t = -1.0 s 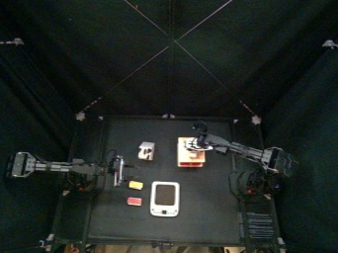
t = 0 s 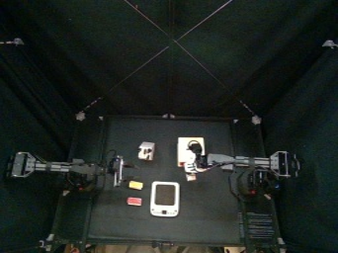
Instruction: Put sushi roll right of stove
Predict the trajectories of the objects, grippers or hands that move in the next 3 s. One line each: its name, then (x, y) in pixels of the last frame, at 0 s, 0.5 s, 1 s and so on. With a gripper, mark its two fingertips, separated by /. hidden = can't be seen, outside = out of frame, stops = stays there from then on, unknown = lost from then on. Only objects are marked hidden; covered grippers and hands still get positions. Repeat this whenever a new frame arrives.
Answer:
sushi roll: (191, 176) (196, 191) (199, 200) (196, 202) stops
robot's right gripper: (184, 170)/(192, 169) (189, 183)/(197, 183) (194, 193)/(203, 194) (192, 196)/(201, 197) (189, 199)/(197, 199) stops

